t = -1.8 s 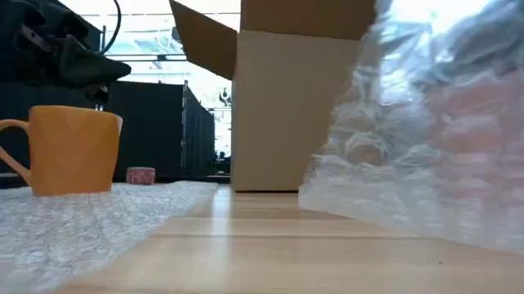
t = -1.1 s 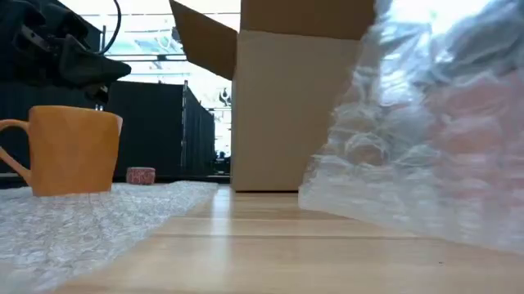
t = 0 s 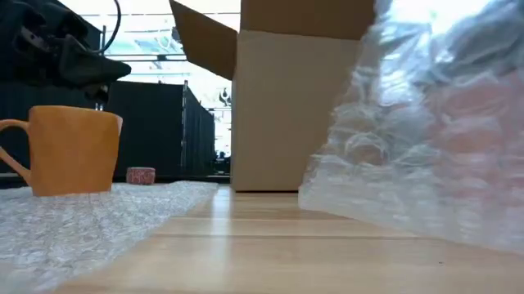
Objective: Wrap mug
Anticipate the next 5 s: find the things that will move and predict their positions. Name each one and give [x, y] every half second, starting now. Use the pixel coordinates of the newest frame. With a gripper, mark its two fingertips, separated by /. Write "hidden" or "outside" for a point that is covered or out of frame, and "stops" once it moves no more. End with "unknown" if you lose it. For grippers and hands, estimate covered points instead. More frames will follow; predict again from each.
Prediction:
left gripper: [130, 69]/[107, 98] [132, 69]/[107, 98] [134, 68]/[107, 98] [134, 67]/[107, 97] [135, 67]/[107, 97] [136, 67]/[107, 97] [136, 66]/[107, 97] [137, 61]/[106, 94] [137, 59]/[106, 93] stops
right gripper: [440, 68]/[452, 72] [443, 60]/[458, 66] [444, 56]/[460, 63] [436, 65]/[452, 69] [438, 65]/[453, 69] [445, 63]/[460, 68] [452, 53]/[468, 61] [444, 51]/[460, 59] [451, 43]/[467, 51] [458, 34]/[475, 42] [465, 27]/[482, 35]

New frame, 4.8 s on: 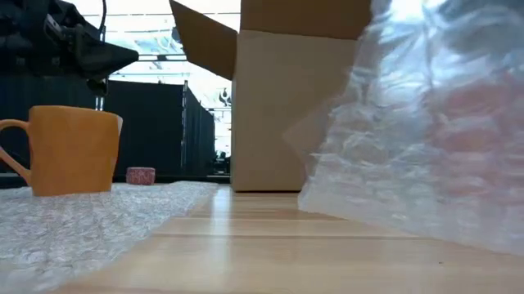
clear bubble wrap sheet: [431, 136] [423, 131] [419, 127] [424, 131] stops
left gripper: [138, 56]/[106, 91] [139, 56]/[106, 91] [139, 56]/[106, 91] [139, 56]/[106, 91] [139, 56]/[106, 91] outside outside [255, 15]/[213, 29] [315, 39]/[256, 44] [329, 45]/[266, 49] [329, 45]/[266, 48]
right gripper: [463, 29]/[479, 37] [469, 24]/[486, 32] [480, 22]/[495, 30] [499, 28]/[512, 36] [500, 25]/[512, 33] [500, 27]/[513, 35] [501, 29]/[513, 37] [500, 29]/[513, 37] [497, 30]/[510, 38] [493, 34]/[508, 41] [492, 39]/[508, 44]

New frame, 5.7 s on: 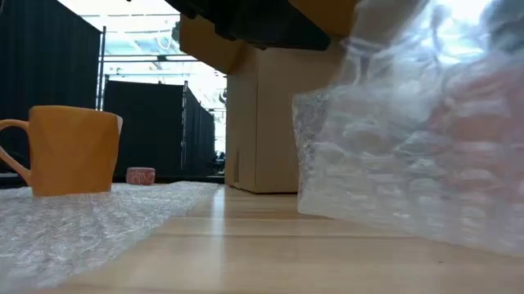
clear bubble wrap sheet: [427, 131] [427, 131] [431, 133] [435, 138] [435, 147] [430, 149] [430, 149] [434, 157] [436, 163] stops
left gripper: [329, 44]/[266, 47] [329, 44]/[266, 47] [329, 43]/[266, 47] [329, 42]/[266, 47] [330, 42]/[266, 47] [331, 39]/[268, 48] [374, 33]/[333, 41] [440, 46]/[421, 49] [453, 66]/[441, 65] [445, 73]/[437, 70] [446, 73]/[438, 70]
right gripper: [491, 45]/[508, 49] [481, 45]/[497, 49] [470, 36]/[486, 40] [459, 38]/[476, 42] [453, 65]/[470, 69] [453, 75]/[470, 77] [456, 73]/[472, 75] [455, 71]/[474, 73] [442, 60]/[470, 63] [430, 49]/[471, 49] [442, 53]/[499, 29]

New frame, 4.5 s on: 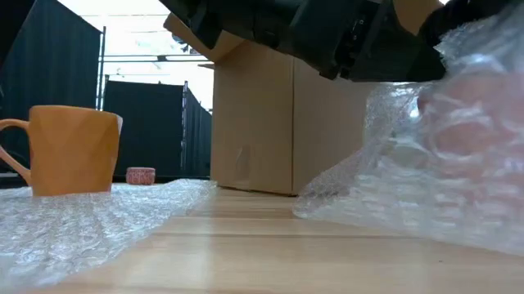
clear bubble wrap sheet: [436, 163] [436, 162] [437, 162] [435, 168] [433, 177] [435, 181] [436, 180] [436, 179] [435, 177] [435, 172] [434, 167]
left gripper: [445, 73]/[437, 70] [446, 73]/[438, 70] [442, 73]/[437, 70] [450, 74]/[444, 71] [457, 75]/[449, 73] [458, 73]/[450, 72] [460, 72]/[452, 73] [453, 38]/[441, 40] [428, 11]/[419, 15] [342, 50]/[363, 60] [255, 88]/[308, 104]
right gripper: [430, 49]/[471, 49] [442, 53]/[499, 29] [438, 53]/[508, 37] [456, 67]/[512, 55] [471, 78]/[516, 69] [454, 68]/[496, 60] [462, 51]/[501, 34] [470, 24]/[506, 22] [475, 0]/[508, 16] outside outside

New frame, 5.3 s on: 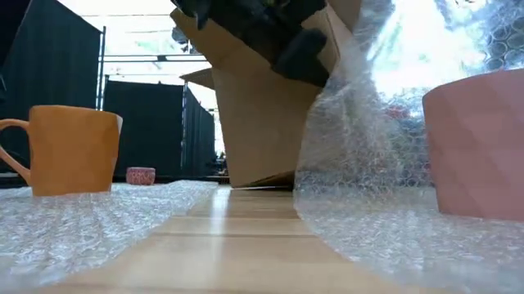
clear bubble wrap sheet: [426, 147] [422, 142] [421, 140] [421, 140] [421, 145] [423, 163] [429, 170] [429, 170] [430, 169] [432, 167] [435, 162]
pink mug: [490, 145] [490, 145] [490, 145] [490, 145] [490, 145] [493, 144] [506, 140] stops
open cardboard box: [298, 93] [316, 95] [316, 100] stops
left gripper: [282, 69]/[327, 83] [299, 45]/[333, 57] [360, 0]/[318, 18] [395, 5]/[347, 17] [453, 24]/[428, 30] [444, 34]/[431, 39] [405, 60]/[398, 65] [403, 63]/[395, 70] [412, 75]/[405, 82] [427, 72]/[421, 79] [460, 20]/[451, 29]
right gripper: [495, 53]/[516, 61] [495, 53]/[516, 64] [495, 56]/[516, 65] [495, 56]/[516, 65] [491, 58]/[511, 67] [476, 71]/[494, 75] [483, 82]/[499, 84] stops

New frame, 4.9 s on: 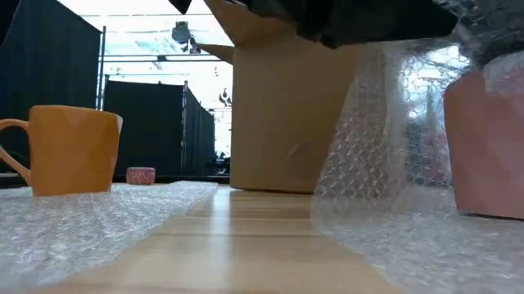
clear bubble wrap sheet: [436, 162] [432, 162] [434, 164] [435, 165] [435, 164] [434, 159] [433, 153] [431, 152] [431, 152] [433, 154] [437, 158]
left gripper: [457, 22]/[449, 32] [471, 11]/[458, 18] [474, 22]/[462, 28] [477, 33]/[465, 39] [481, 42]/[469, 47] [487, 49]/[476, 53] [493, 56]/[482, 58] [497, 53]/[486, 56] [502, 52]/[491, 55] [499, 58]/[487, 61] [491, 66]/[478, 71]
right gripper: [483, 83]/[499, 86] [483, 83]/[499, 86] [480, 82]/[499, 84] [477, 81]/[499, 83] [478, 74]/[503, 76] [486, 59]/[510, 62] [494, 44]/[518, 48] [493, 38]/[520, 42] [496, 49]/[520, 53] [498, 62]/[520, 65] [496, 70]/[519, 71]

